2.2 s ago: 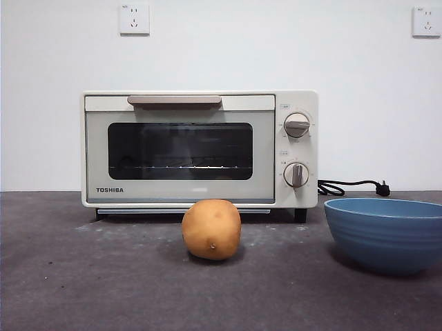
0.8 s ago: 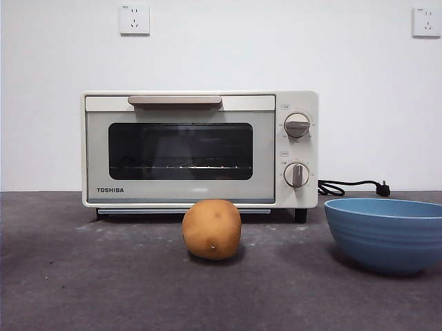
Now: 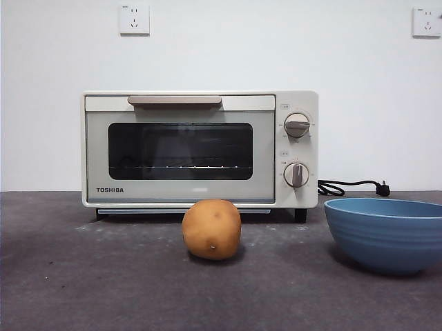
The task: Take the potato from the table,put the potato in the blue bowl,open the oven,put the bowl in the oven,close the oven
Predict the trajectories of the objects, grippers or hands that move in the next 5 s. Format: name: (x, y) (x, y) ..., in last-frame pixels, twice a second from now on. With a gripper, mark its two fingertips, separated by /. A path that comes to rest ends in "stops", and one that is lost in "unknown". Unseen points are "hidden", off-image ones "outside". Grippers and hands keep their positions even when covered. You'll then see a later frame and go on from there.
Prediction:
orange-brown potato: (211, 230) (211, 230) (211, 230) (218, 200) (227, 162) (366, 131) (379, 209) (381, 224) (384, 226) stops
left gripper: outside outside outside outside outside outside outside outside outside (121, 47)/(124, 43) (157, 88)/(160, 85)
right gripper: outside (291, 3)/(312, 69) (179, 150)/(250, 176) (186, 176)/(251, 191) (198, 165)/(253, 176) (334, 139)/(401, 130) (351, 218)/(410, 212) (348, 189)/(410, 192) (367, 116)/(425, 128) (399, 68)/(441, 84) (405, 63)/(441, 81)

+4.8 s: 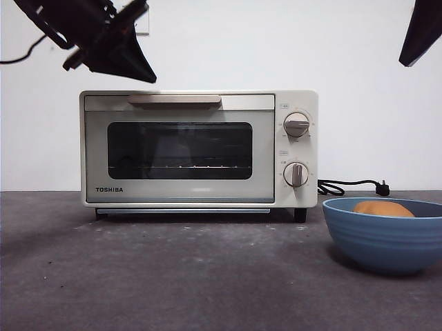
orange-brown potato: (384, 226) (384, 226) (384, 226) (384, 226) (384, 226) (375, 223) (294, 117) (217, 121) (202, 138) (226, 141) (214, 146)
blue bowl: (388, 234) (388, 234) (388, 234) (388, 234) (388, 234) (384, 232) (302, 129) (224, 129) (204, 144) (223, 146) (216, 152)
oven door with glass window: (180, 148) (180, 148) (170, 164) (165, 206) (164, 214) stops
left gripper: (153, 82)/(156, 79) (162, 96)/(166, 93) (151, 143)/(156, 139) outside outside outside outside outside outside outside outside
right gripper: (405, 65)/(441, 82) (405, 62)/(441, 79) (406, 61)/(441, 79) (426, 95)/(441, 109) (412, 194)/(441, 203) (432, 231)/(440, 231) (349, 128)/(356, 129) (260, 134)/(264, 136) (236, 151)/(240, 152) (253, 152)/(258, 154) (237, 144)/(262, 153)

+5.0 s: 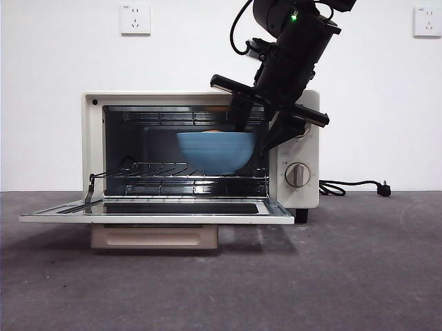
oven door with glass window: (164, 214) (164, 214) (164, 214) (164, 214) (164, 214) (164, 214) (165, 193) (176, 160) (180, 148) stops
left gripper: outside outside (26, 30)/(30, 27) (27, 95)/(31, 91) (27, 192)/(31, 188) (43, 238)/(47, 233) (57, 216)/(61, 212) (76, 150)/(79, 146) (76, 109)/(79, 105) outside outside
right gripper: (236, 146)/(261, 154) (252, 118)/(278, 127) (275, 67)/(304, 80) outside outside outside outside outside outside outside outside

